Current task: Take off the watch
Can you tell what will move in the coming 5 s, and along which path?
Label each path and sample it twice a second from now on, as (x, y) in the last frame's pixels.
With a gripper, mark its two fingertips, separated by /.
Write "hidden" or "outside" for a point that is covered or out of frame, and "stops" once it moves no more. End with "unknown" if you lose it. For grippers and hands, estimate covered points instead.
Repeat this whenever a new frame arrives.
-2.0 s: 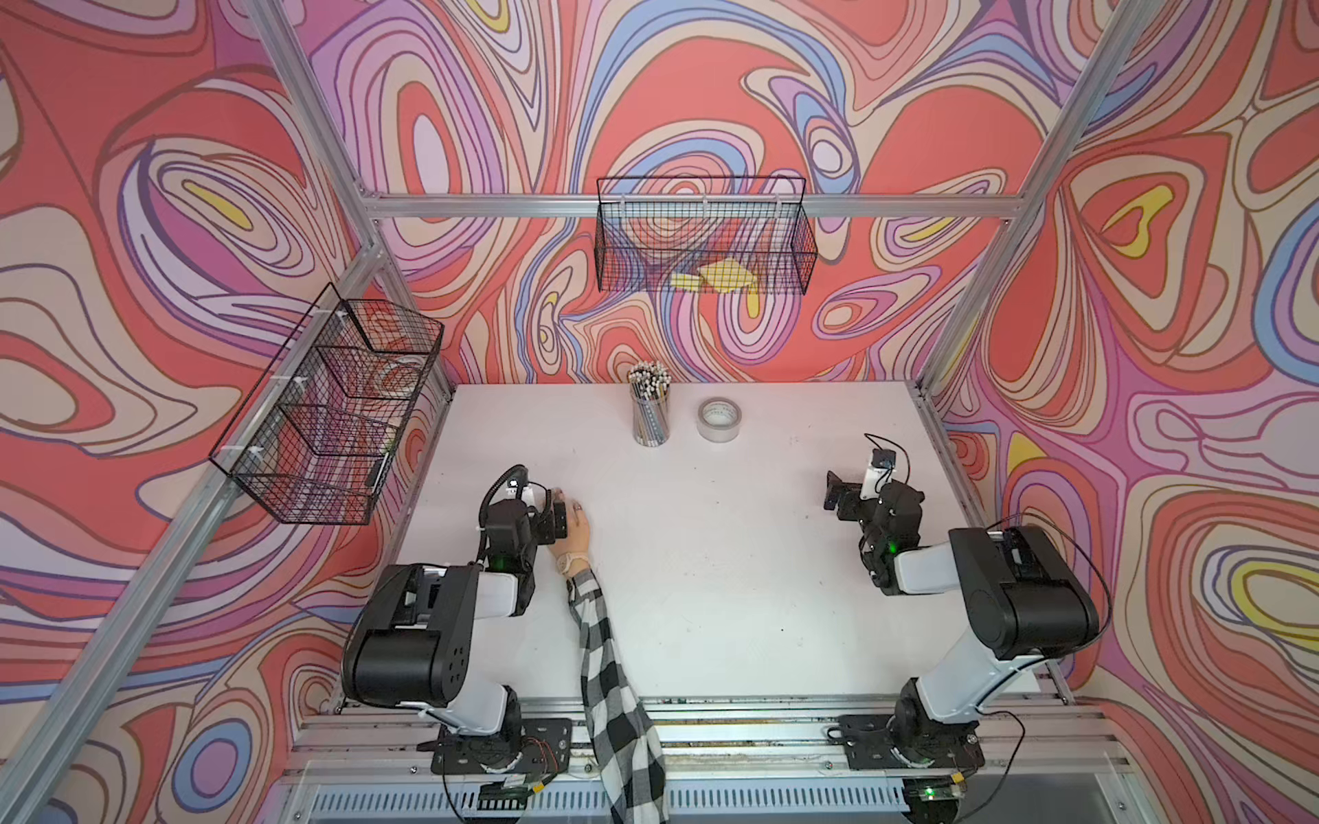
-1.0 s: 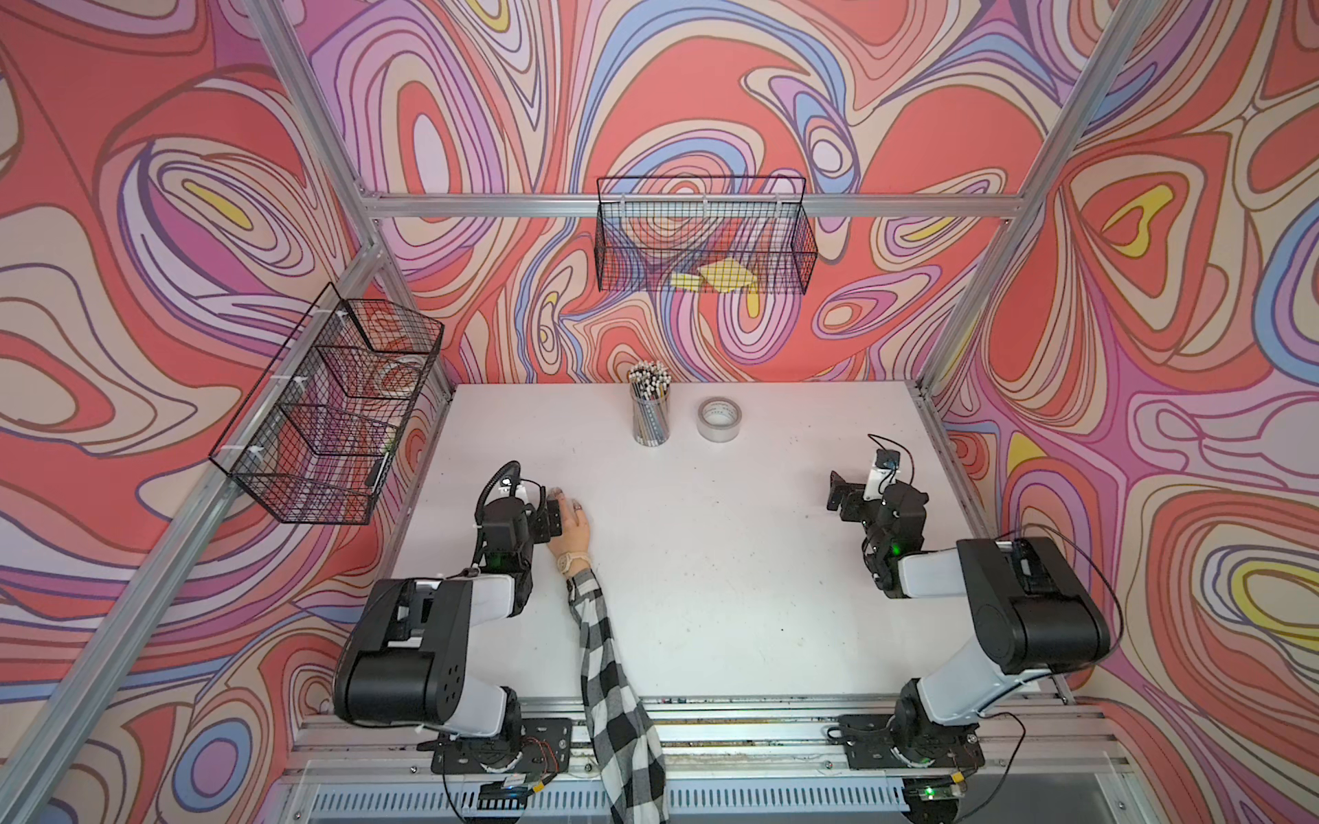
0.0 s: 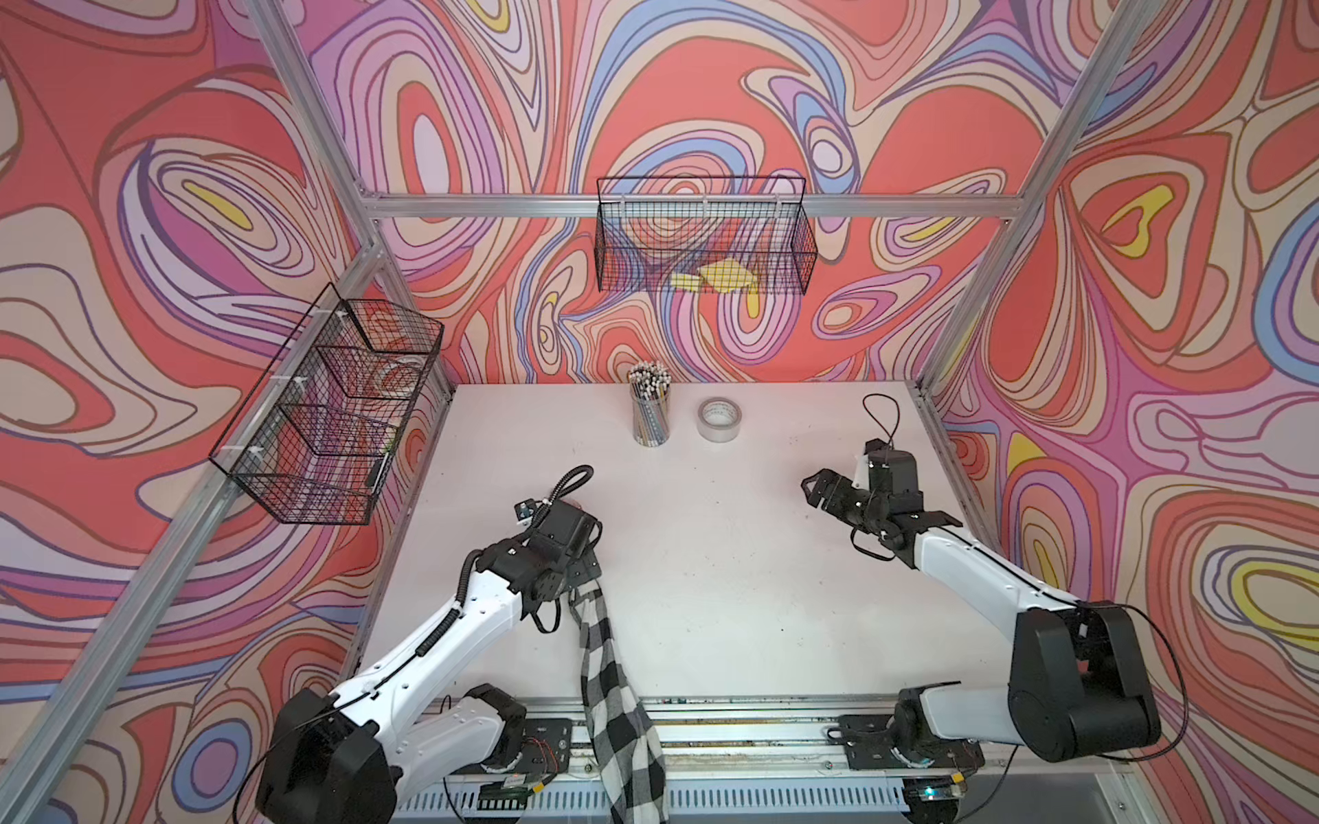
mannequin arm with checkered sleeve: (610, 682) (610, 682) (610, 682) (612, 682) (620, 682) (661, 674) (689, 668) (691, 670) (705, 672) (702, 672) (694, 672)
robot's left gripper: (530, 582)/(582, 560) (559, 599)/(609, 578) (563, 599)/(602, 581) (568, 602)/(599, 590) (603, 599)/(628, 592) (669, 584)/(692, 579) (701, 580)/(724, 576) (698, 577)/(734, 572) (626, 541)/(671, 527) (586, 548)/(628, 528) (582, 561)/(622, 540)
robot's right gripper: (803, 483)/(837, 501) (774, 495)/(809, 510) (766, 502)/(802, 517) (762, 489)/(799, 505) (755, 495)/(789, 512) (728, 515)/(751, 532) (707, 518)/(725, 533) (713, 528)/(719, 533) (722, 519)/(732, 522) (721, 524)/(732, 524) (694, 530)/(721, 527)

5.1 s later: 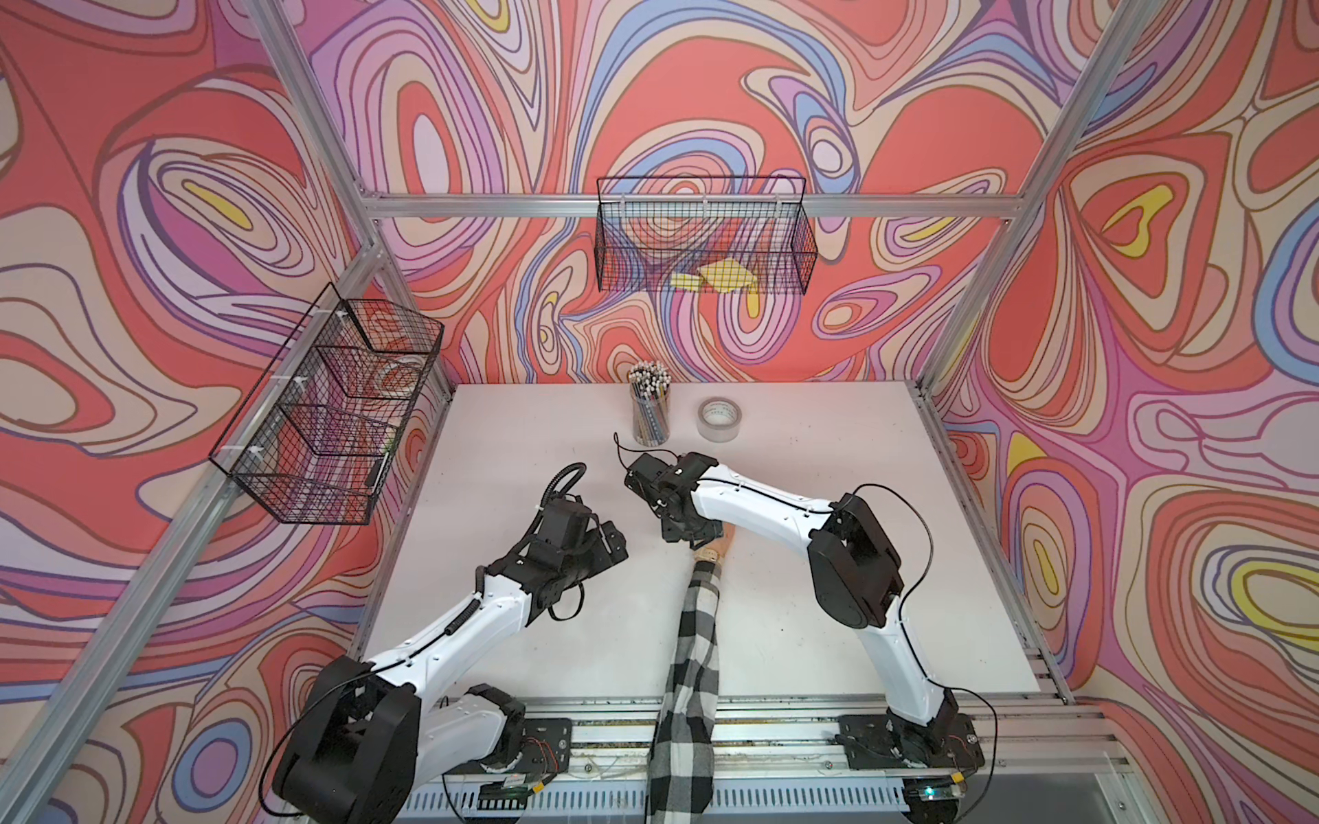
robot's left gripper: (582, 560)/(623, 539) (586, 550)/(626, 530) (603, 544)/(642, 527) (619, 532)/(657, 518) (628, 530)/(666, 517) (636, 528)/(675, 516) (641, 527)/(679, 515) (645, 530)/(684, 519) (643, 534)/(681, 522) stops
robot's right gripper: (683, 530)/(712, 527) (663, 529)/(695, 529) (706, 515)/(736, 526) (709, 524)/(726, 530) (709, 523)/(730, 530) (716, 526)/(746, 536) (698, 545)/(725, 551) (702, 546)/(713, 549) (683, 539)/(707, 545) (681, 543)/(715, 550) (683, 550)/(710, 555)

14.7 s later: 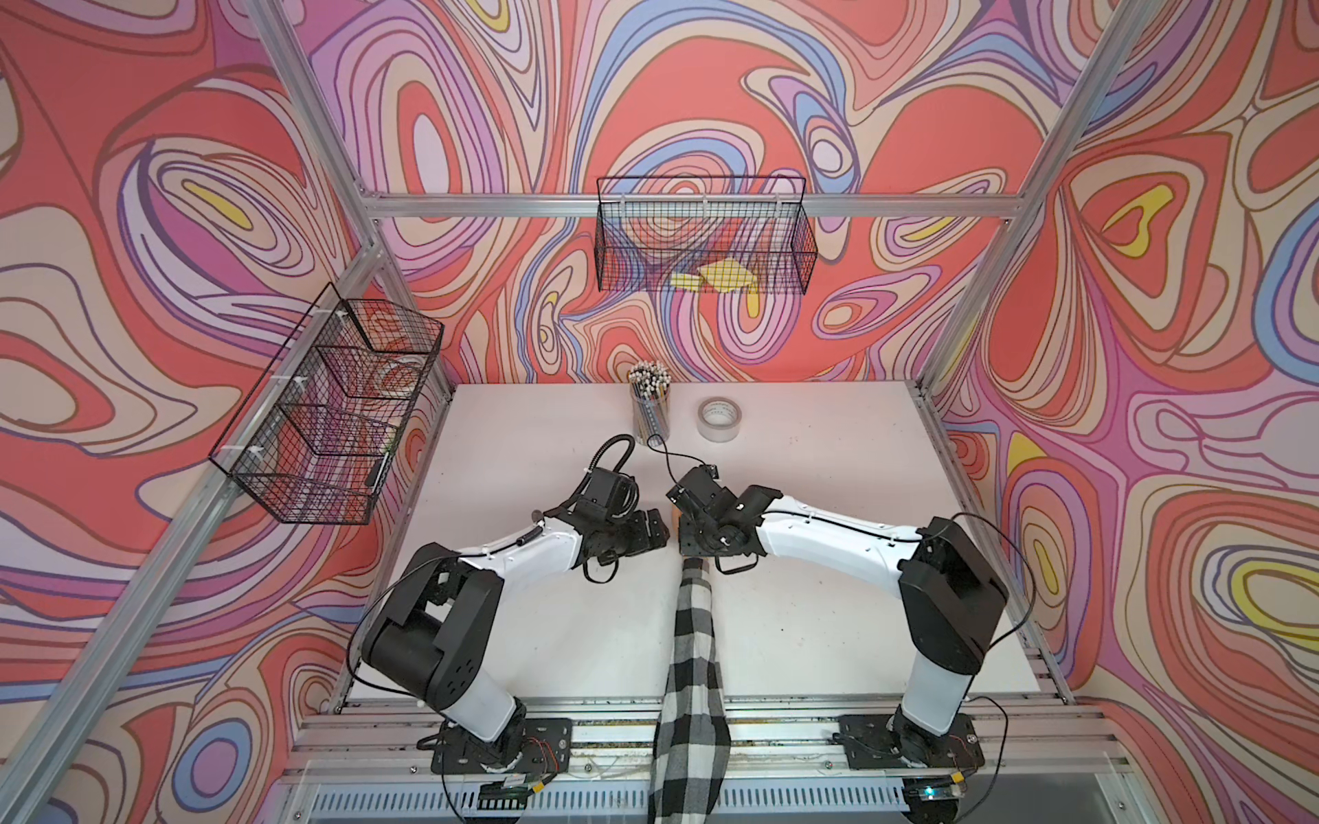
robot's left gripper: (630, 547)/(668, 534) (630, 548)/(669, 535) (631, 548)/(669, 535) (631, 548)/(669, 535) (622, 540)/(660, 526) (615, 535)/(654, 521) (617, 536)/(655, 521) (620, 537)/(657, 522) (640, 548)/(676, 534) (659, 563)/(696, 552) (668, 558)/(705, 547)
robot's right gripper: (685, 539)/(707, 539) (695, 543)/(705, 543) (700, 540)/(702, 540) (696, 528)/(713, 534) (675, 524)/(709, 524) (688, 539)/(716, 535) (708, 542)/(721, 540) stops

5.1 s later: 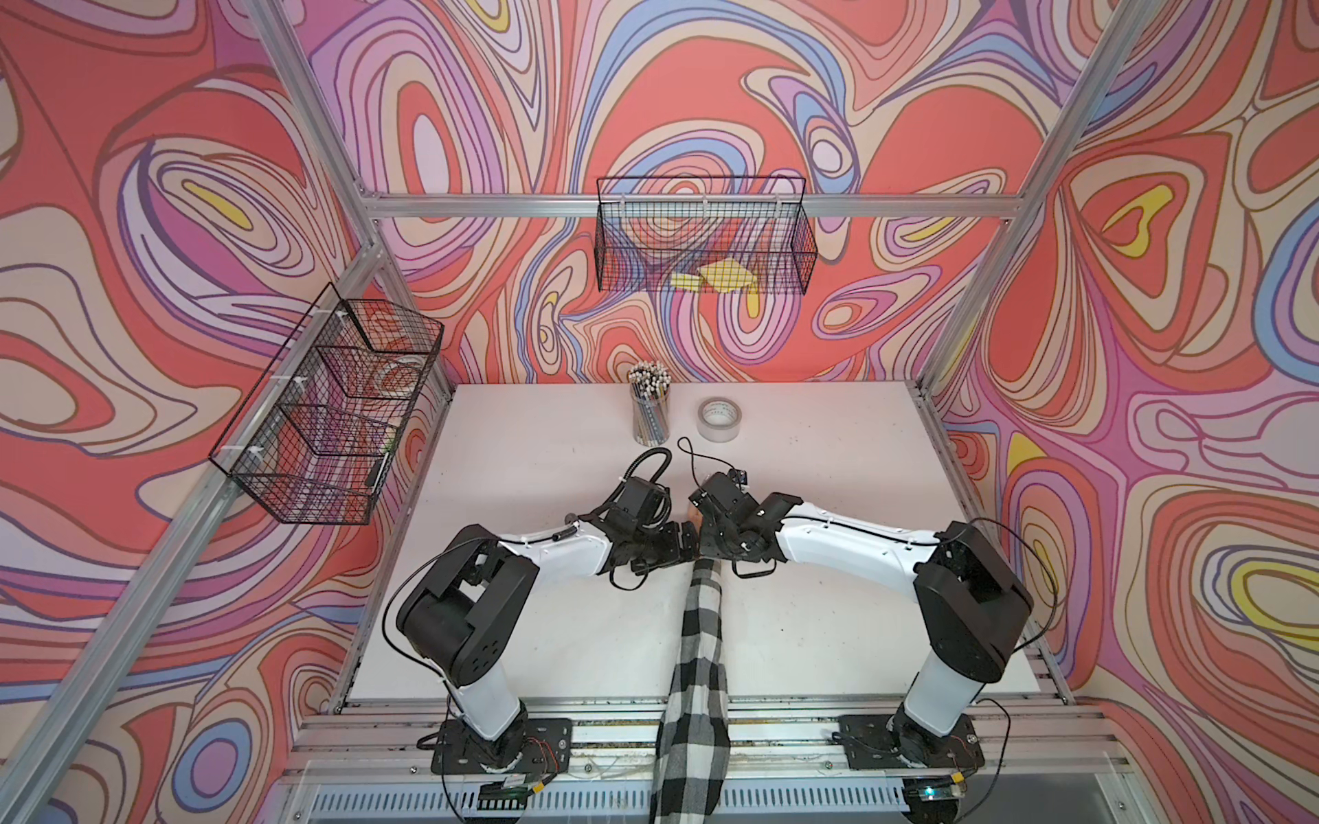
beige wristwatch: hidden hidden (712, 554) (708, 554) hidden (711, 554) (714, 554) (729, 559) (720, 556) (682, 542) (683, 545)
robot's left gripper: (669, 560)/(705, 549) (665, 557)/(704, 549) (667, 556)/(705, 551) (668, 557)/(705, 552) (643, 566)/(682, 559) (643, 567)/(682, 561) (643, 568)/(683, 562) (646, 566)/(685, 560) (652, 558)/(691, 552) (631, 543)/(672, 536) (633, 542)/(674, 535)
robot's right gripper: (716, 541)/(717, 541) (720, 541)/(721, 541) (732, 546)/(733, 546) (730, 550)/(731, 550) (683, 545)/(684, 545) (708, 540)/(709, 541) (724, 547)/(725, 548) (737, 547)/(738, 547) (725, 545)/(727, 546) (682, 525)/(683, 525) (683, 536)/(684, 536)

